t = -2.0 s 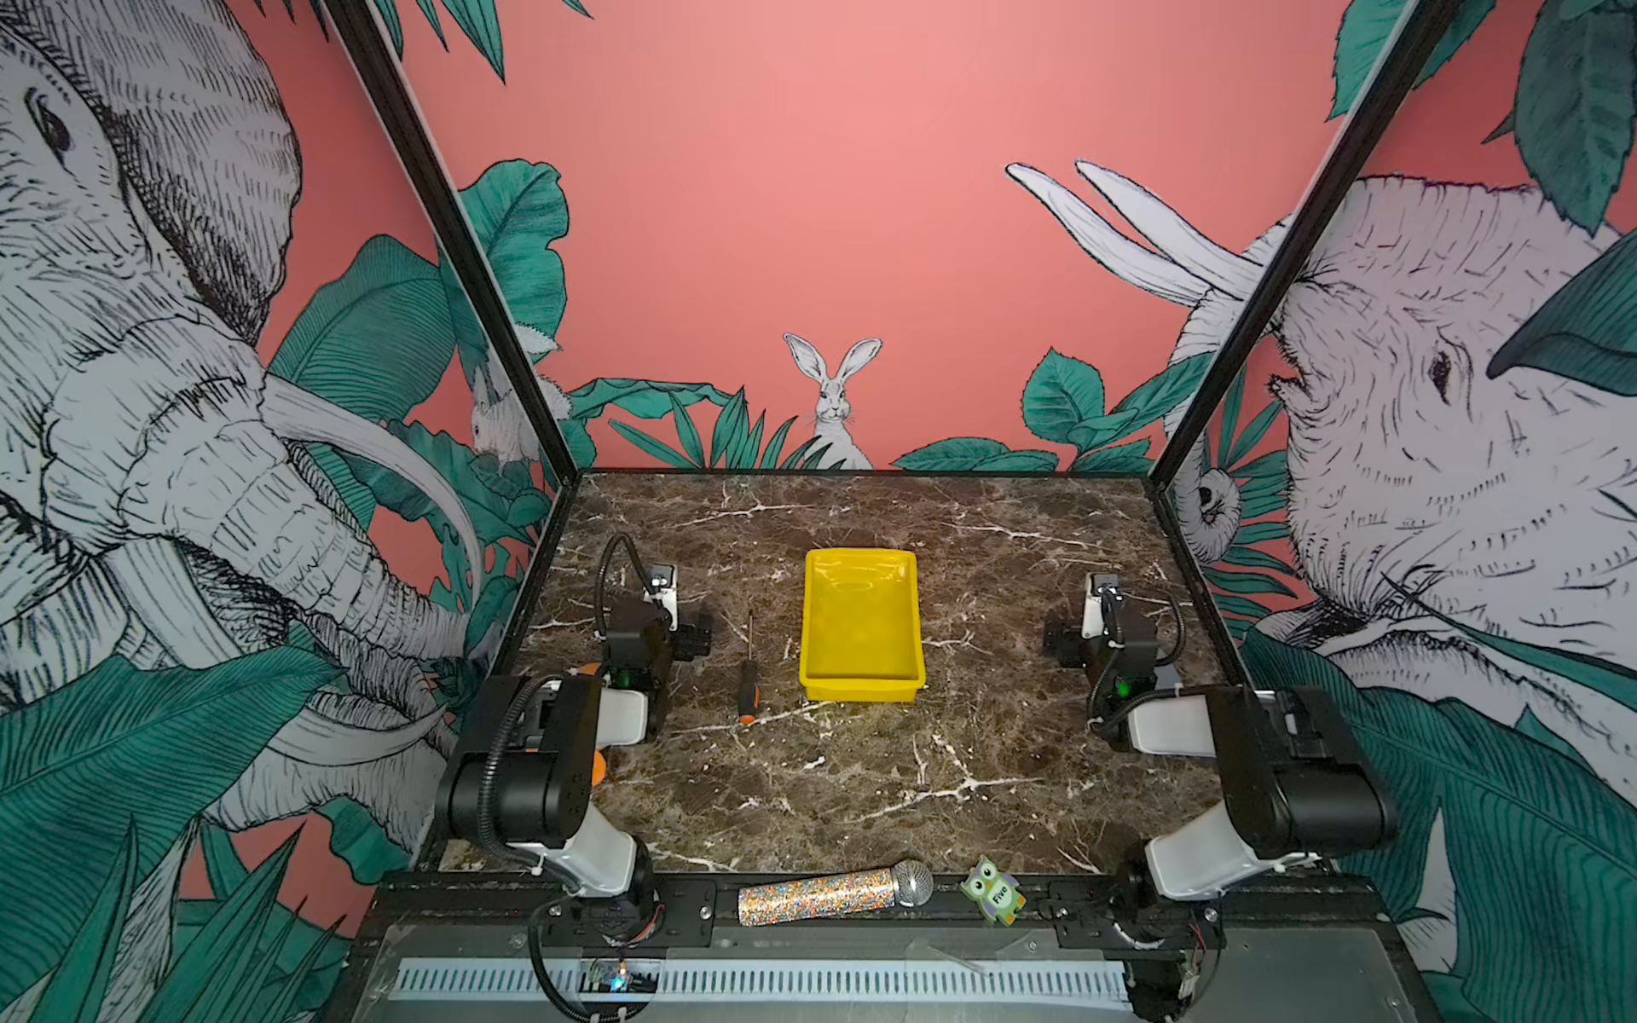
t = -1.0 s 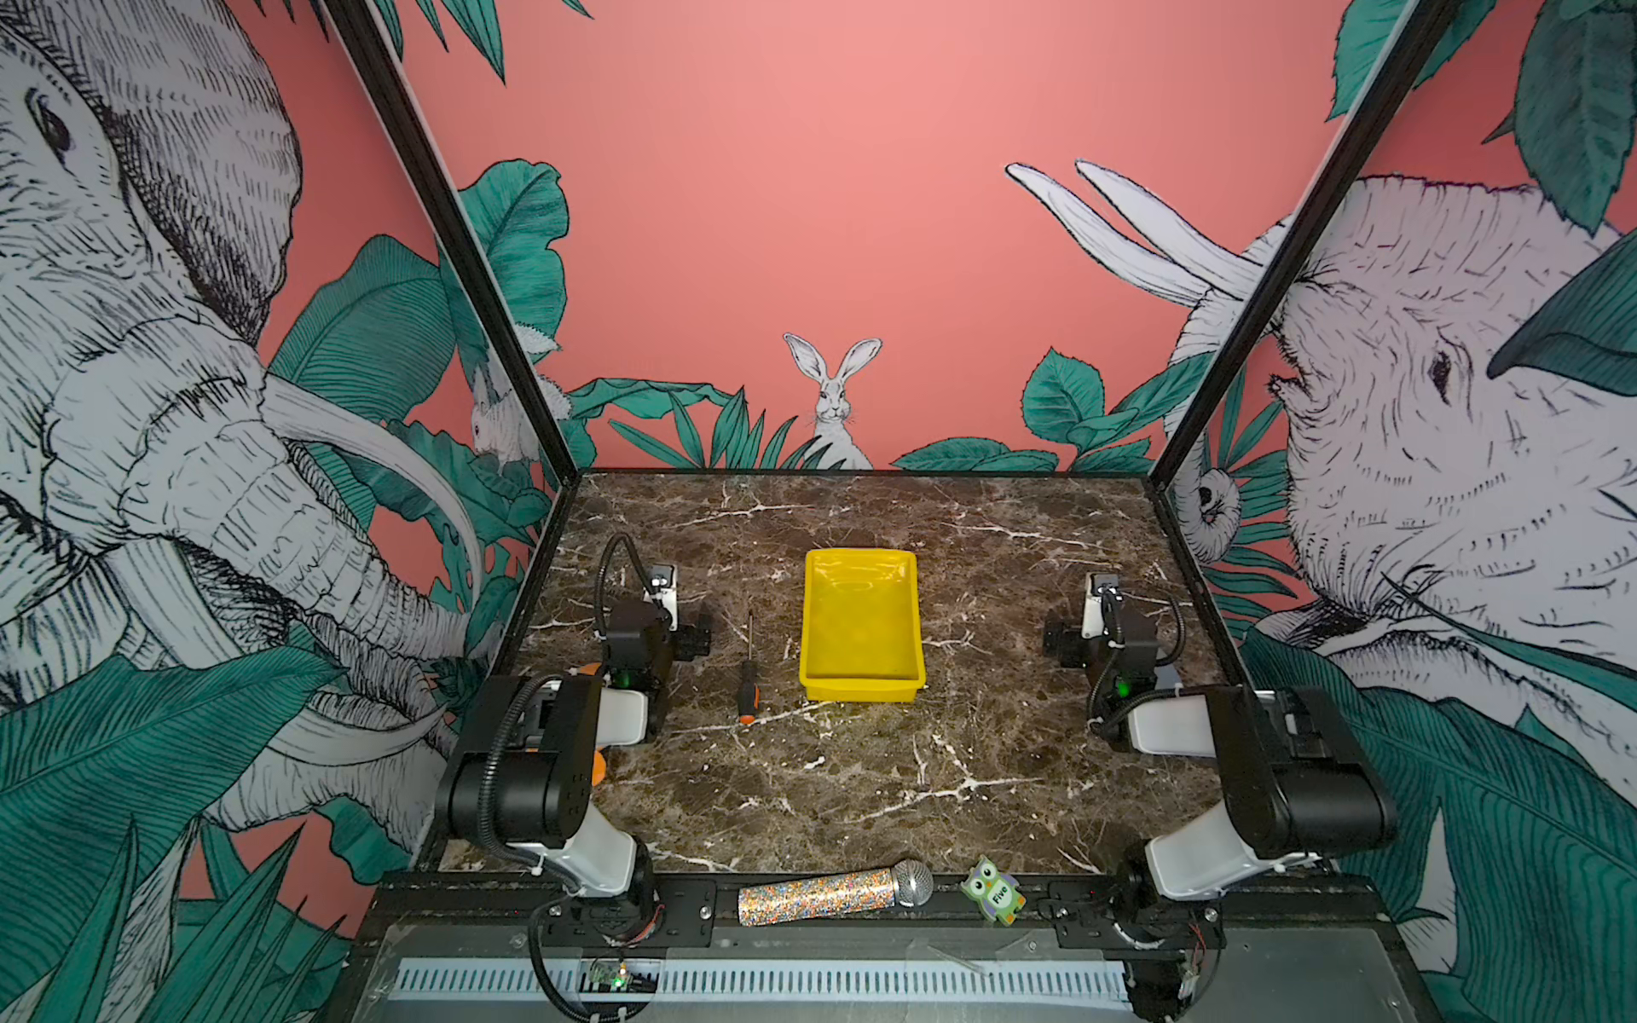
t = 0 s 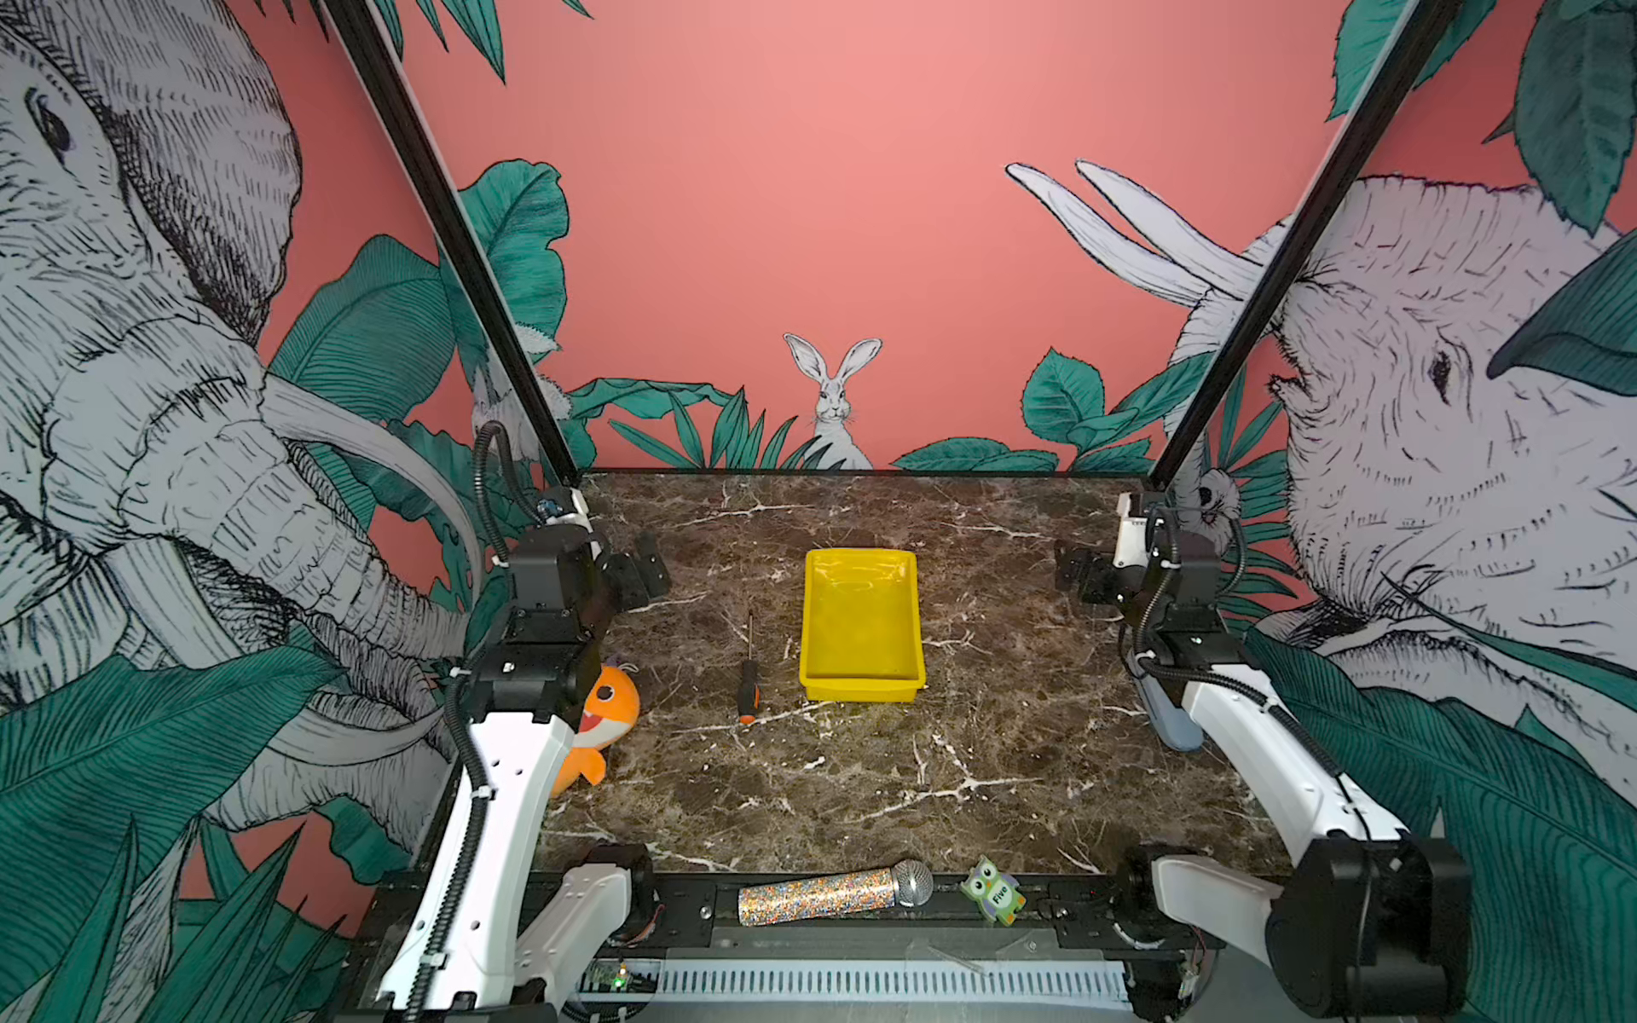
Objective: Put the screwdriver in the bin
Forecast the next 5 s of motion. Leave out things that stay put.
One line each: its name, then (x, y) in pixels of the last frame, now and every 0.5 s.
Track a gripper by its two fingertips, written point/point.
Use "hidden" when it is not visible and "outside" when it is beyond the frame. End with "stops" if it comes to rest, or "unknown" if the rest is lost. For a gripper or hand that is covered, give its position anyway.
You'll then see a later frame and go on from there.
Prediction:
black screwdriver with orange cap: (747, 675) (747, 675) (747, 675) (747, 675) (747, 675) (748, 675) (751, 675) (752, 675) (752, 663) (785, 627) (852, 614)
left gripper: (673, 573)/(644, 540) (710, 673)/(685, 633) (744, 692)/(724, 656) (775, 698)/(758, 666) (775, 698)/(748, 675) (770, 699)/(741, 683) (763, 700)/(740, 690) (757, 701)/(739, 693) (757, 685)/(739, 679) (790, 650)/(772, 642) (857, 643)/(839, 632)
right gripper: (1044, 568)/(1061, 540) (991, 573)/(1009, 546) (982, 605)/(997, 588) (980, 618)/(990, 607) (982, 645)/(992, 635) (988, 651)/(998, 641) stops

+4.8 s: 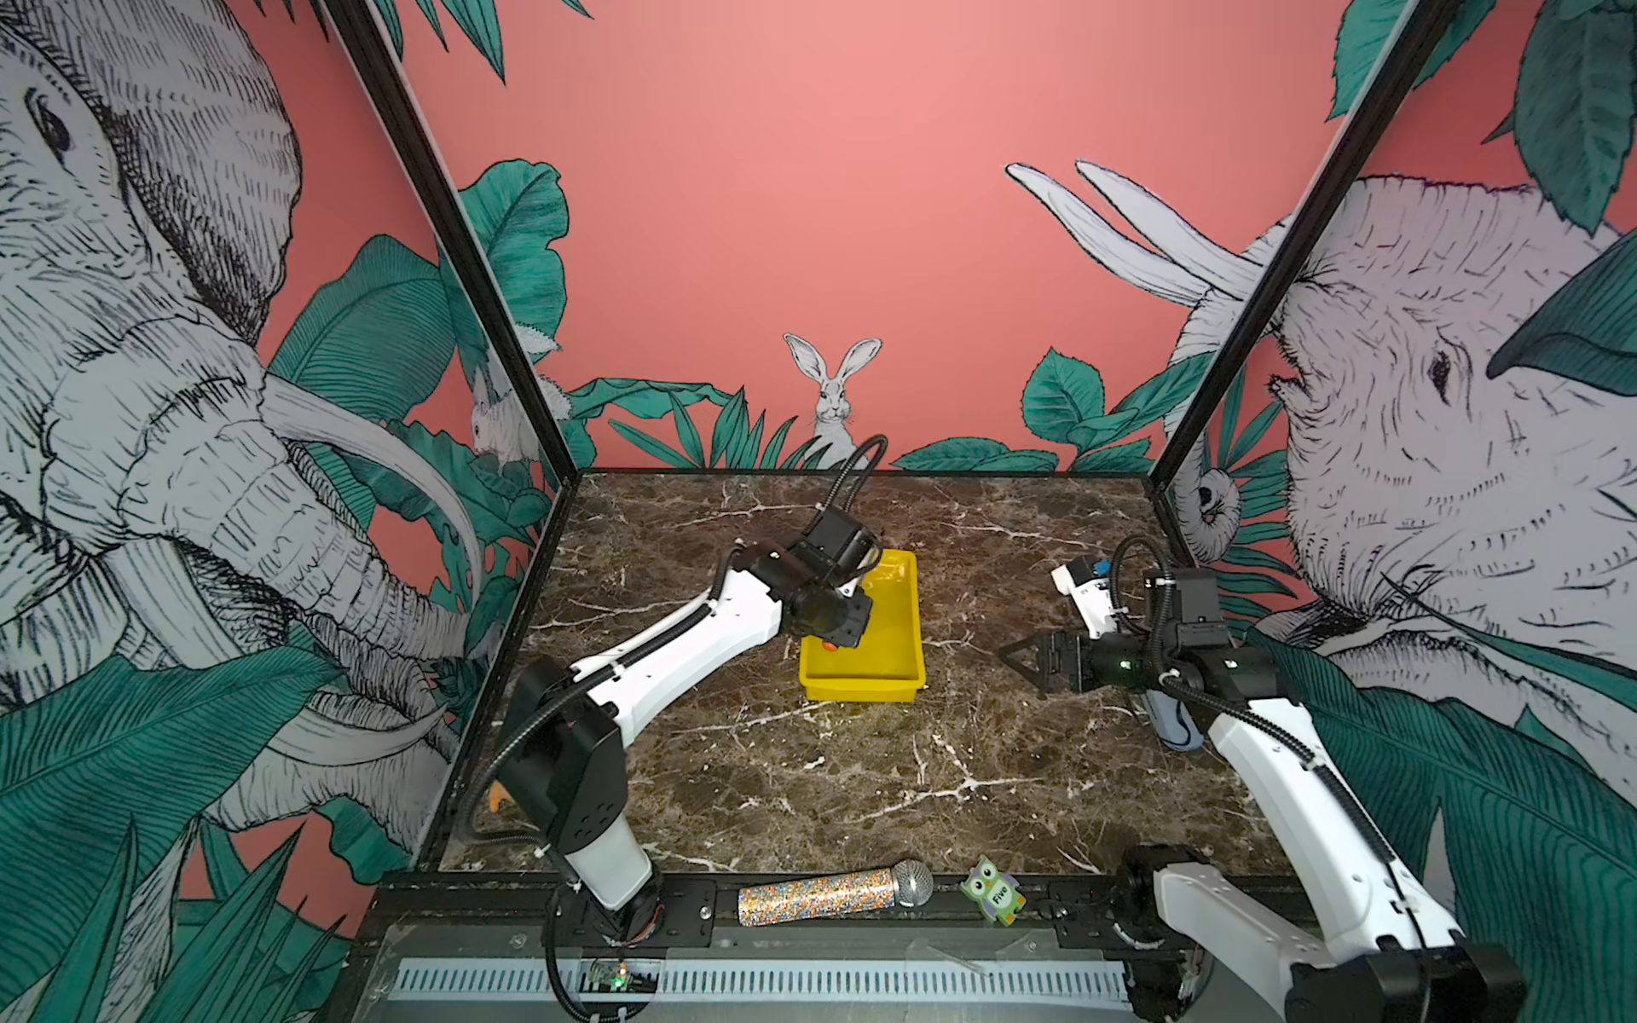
left gripper: (854, 632)/(836, 621) (862, 663)/(844, 652) (862, 664)/(844, 654) (858, 664)/(840, 653) (856, 662)/(836, 652) (861, 664)/(834, 649) (868, 647)/(835, 629) (877, 603)/(846, 583) (829, 579)/(804, 557) (766, 564)/(747, 542) (741, 567)/(725, 548)
right gripper: (998, 657)/(1005, 647) (1000, 657)/(1005, 650) (1000, 657)/(1005, 650) (1000, 657)/(1005, 650) (1000, 657)/(1005, 650) (1000, 657)/(1005, 650) (1000, 657)/(1006, 649) (1000, 657)/(1007, 648) (1046, 638)/(1059, 618) (1082, 616)/(1096, 592) (1079, 612)/(1092, 590)

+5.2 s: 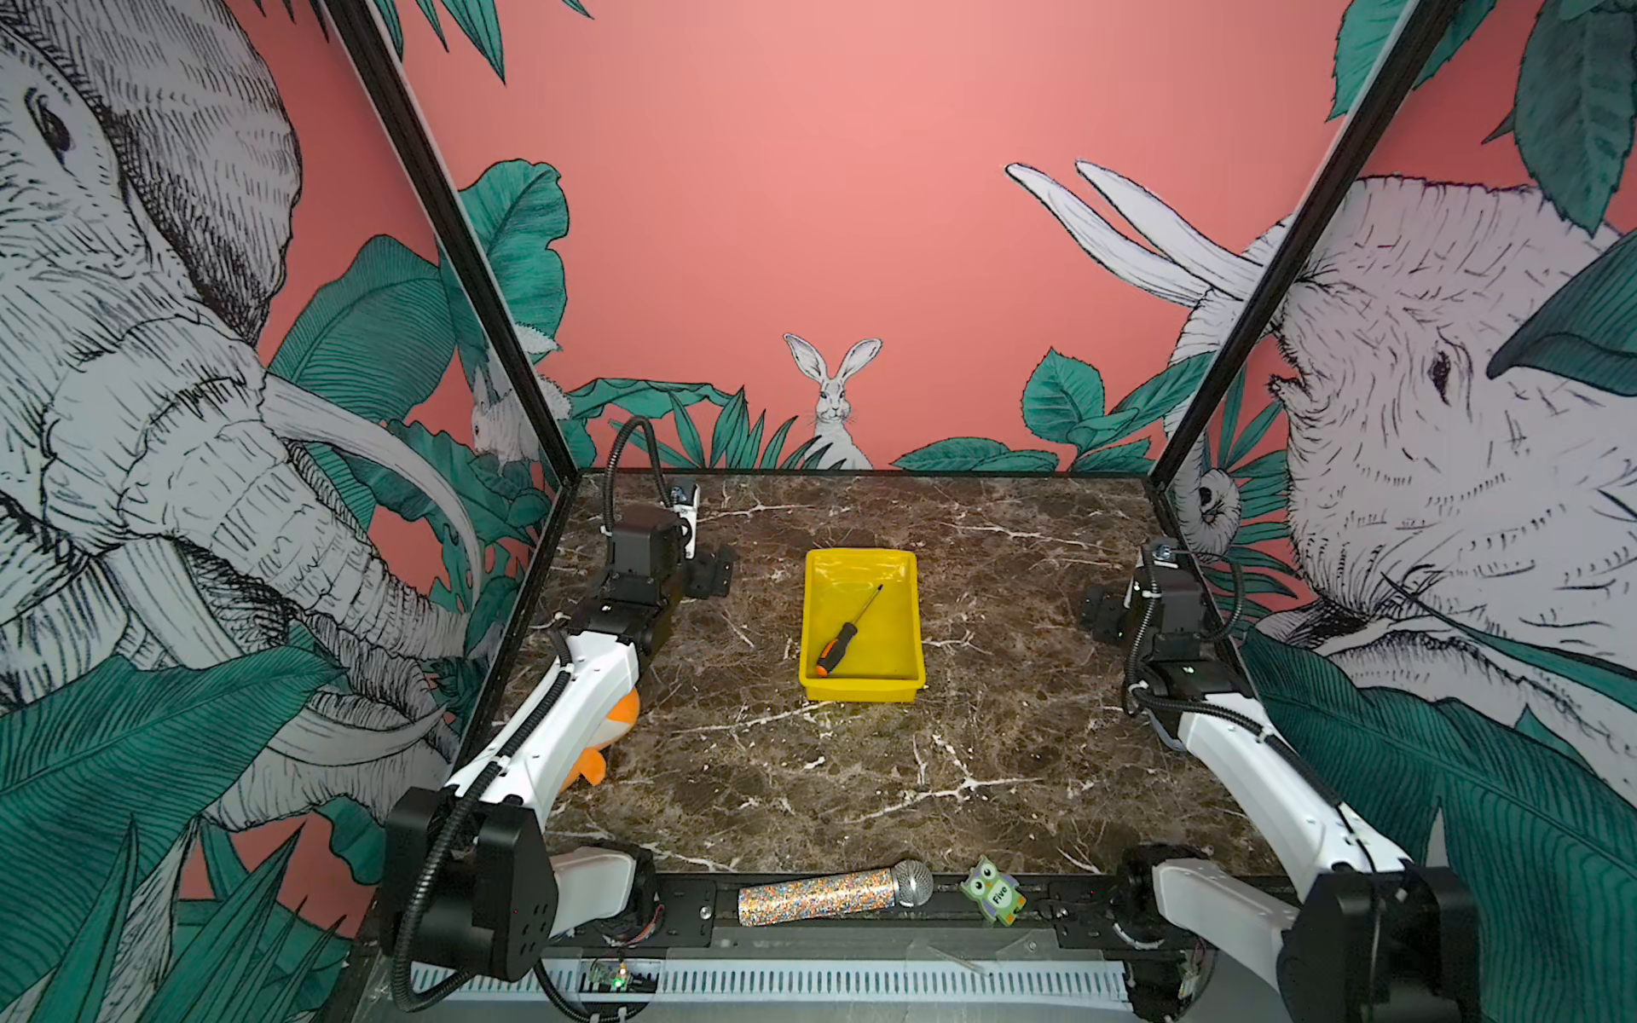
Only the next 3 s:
left gripper: (739, 573)/(724, 555) (729, 599)/(716, 584) (725, 609)/(714, 595) (724, 619)/(714, 606) stops
right gripper: (1074, 614)/(1087, 593) (1055, 634)/(1066, 616) (1042, 638)/(1052, 621) stops

